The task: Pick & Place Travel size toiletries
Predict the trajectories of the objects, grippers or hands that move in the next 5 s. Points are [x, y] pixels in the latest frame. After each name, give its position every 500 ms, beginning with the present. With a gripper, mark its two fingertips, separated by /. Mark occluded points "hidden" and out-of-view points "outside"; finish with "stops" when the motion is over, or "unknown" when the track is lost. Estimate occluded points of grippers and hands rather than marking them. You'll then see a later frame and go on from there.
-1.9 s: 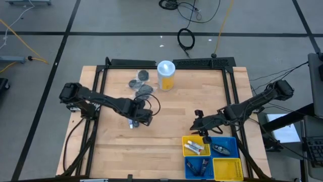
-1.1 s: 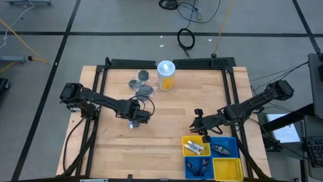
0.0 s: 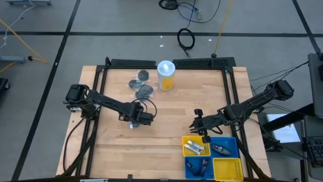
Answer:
dark gray roll-on bottle: [136, 120] [137, 119] [139, 119] [140, 120] [142, 120] [160, 121] [178, 123] [185, 141] [183, 150] [183, 147] [188, 137]
robot's left gripper: [131, 118]/[141, 119] [134, 114]/[143, 115] [135, 115]/[143, 118] [136, 116]/[142, 118] [142, 113]/[147, 116] [155, 108]/[160, 113] [179, 118]/[181, 125] [190, 140]/[188, 148] [191, 149]/[186, 158] [189, 149]/[182, 157] [194, 135]/[192, 144]
robot's right gripper: [190, 132]/[189, 127] [190, 132]/[189, 128] [190, 132]/[189, 128] [190, 132]/[188, 128] [190, 132]/[188, 128] [188, 132]/[187, 128] [188, 133]/[187, 128] [189, 138]/[187, 134] [189, 144]/[187, 140] [190, 149]/[186, 143] [187, 145]/[181, 132]

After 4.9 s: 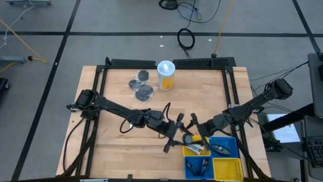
dark gray roll-on bottle: [188, 139] [188, 129] [189, 126] [189, 127] [189, 127] [195, 133] [202, 141] [212, 151] [218, 149] [219, 147] [220, 146]
robot's left gripper: [194, 138]/[190, 147] [193, 121]/[194, 130] [193, 120]/[194, 129] [193, 118]/[194, 131] [193, 117]/[195, 132] [187, 114]/[190, 130] [182, 113]/[186, 128] [182, 112]/[186, 126] stops
robot's right gripper: [186, 144]/[182, 133] [183, 137]/[180, 123] [182, 133]/[180, 125] [182, 133]/[180, 126] [182, 133]/[180, 126] [186, 133]/[184, 125] [199, 147]/[197, 140] [217, 167]/[215, 161] [224, 158]/[224, 152] [228, 150]/[229, 145] [227, 151]/[228, 144]

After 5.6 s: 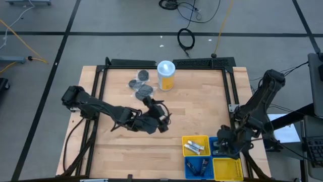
black disc in clear wrapper: [146, 90] [146, 90] [146, 90] hidden hidden hidden hidden hidden hidden hidden [186, 122]
robot's left gripper: [165, 100]/[172, 112] [149, 90]/[157, 99] [148, 90]/[155, 99] [147, 90]/[153, 99] [148, 91]/[153, 99] [149, 92]/[149, 92] [148, 94]/[148, 94] [151, 94]/[151, 94] [168, 107]/[168, 107] [177, 118]/[177, 118] [181, 124]/[181, 124]
robot's right gripper: [219, 152]/[218, 145] [207, 140]/[205, 132] [205, 137]/[203, 129] [205, 137]/[203, 129] [205, 137]/[203, 129] [205, 137]/[203, 129] [205, 137]/[203, 129] [205, 137]/[203, 129] [202, 133]/[201, 125] [200, 132]/[199, 123] [198, 126]/[197, 117]

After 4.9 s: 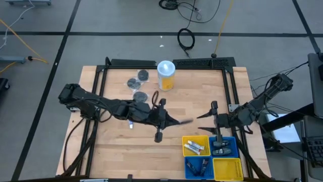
black disc in clear wrapper: [186, 122] [187, 122] [189, 123] [191, 123] [201, 135] [219, 154] [226, 163] [228, 166] stops
robot's left gripper: [180, 122]/[180, 122] [184, 123]/[184, 123] [185, 120]/[185, 120] [185, 115]/[185, 117] [184, 112]/[185, 119] [183, 108]/[184, 115] stops
robot's right gripper: [198, 127]/[197, 118] [195, 125]/[194, 116] [192, 123]/[192, 118] [193, 124]/[193, 123] [204, 136]/[204, 135] [222, 154]/[222, 153] [230, 164]/[230, 163] [233, 169]/[232, 168] [232, 169]/[232, 168] [232, 170]/[231, 166] [233, 175]/[231, 171]

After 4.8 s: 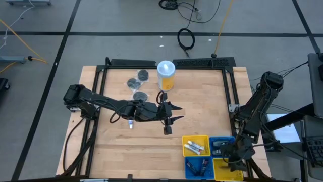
black disc in clear wrapper: [140, 97] [140, 97] hidden hidden [140, 97] [140, 97] [141, 96] [142, 96] [153, 104] [163, 120] [169, 130]
robot's left gripper: [183, 108]/[184, 115] [183, 108]/[184, 115] [157, 95]/[160, 101] [141, 94]/[143, 98] [140, 99]/[141, 103] [139, 100]/[140, 105] [137, 99]/[138, 101] [141, 99]/[141, 99] [151, 107]/[151, 107] [161, 124]/[161, 124] [164, 136]/[164, 136]
robot's right gripper: [232, 173]/[230, 167] [232, 174]/[229, 170] [216, 166]/[212, 163] [201, 153]/[198, 149] [198, 149]/[195, 145] [198, 149]/[195, 145] [198, 149]/[195, 145] [198, 149]/[195, 145] [198, 149]/[195, 145] [197, 147]/[193, 143] [191, 140]/[189, 135]

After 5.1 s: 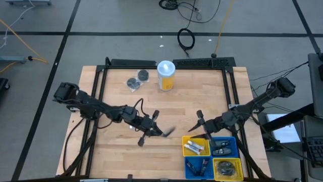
black disc in clear wrapper: [170, 132] [181, 139] [185, 141] [186, 138] [188, 136] [190, 136] [195, 140] [207, 148] [219, 157] [224, 162] [225, 165]
robot's left gripper: [165, 137]/[165, 137] [175, 144]/[175, 144] [180, 144]/[180, 144] [180, 143]/[180, 143] [183, 137]/[183, 137] [183, 134]/[183, 135] [184, 131]/[182, 136] [184, 127]/[183, 132] stops
robot's right gripper: [190, 138]/[188, 132] [188, 133]/[186, 128] [190, 137]/[188, 132] [192, 140]/[190, 135] [190, 140]/[188, 135] [189, 138]/[189, 137] [195, 138]/[194, 138] [210, 144]/[209, 143] [226, 159]/[226, 158] [233, 163]/[233, 162] [235, 169]/[235, 168]

